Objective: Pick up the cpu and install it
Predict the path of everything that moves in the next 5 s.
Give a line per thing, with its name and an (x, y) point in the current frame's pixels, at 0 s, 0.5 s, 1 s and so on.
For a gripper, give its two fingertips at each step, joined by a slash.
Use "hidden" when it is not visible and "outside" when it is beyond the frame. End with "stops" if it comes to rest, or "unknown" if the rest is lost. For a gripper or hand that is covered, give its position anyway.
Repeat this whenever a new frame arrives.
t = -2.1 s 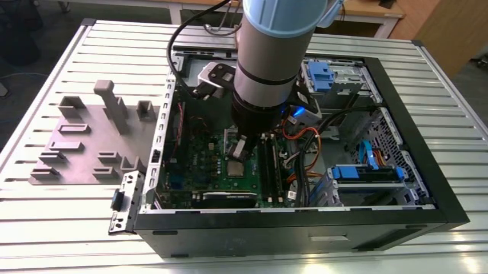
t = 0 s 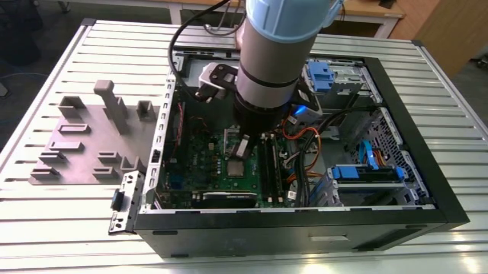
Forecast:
gripper: (249, 155)/(249, 155) (251, 150)/(251, 150) (254, 149)/(254, 150) (255, 147)/(255, 148) (255, 145)/(255, 145) (257, 144)/(257, 144) (258, 143)/(258, 143) (259, 141)/(259, 141) (259, 138)/(259, 139) stops

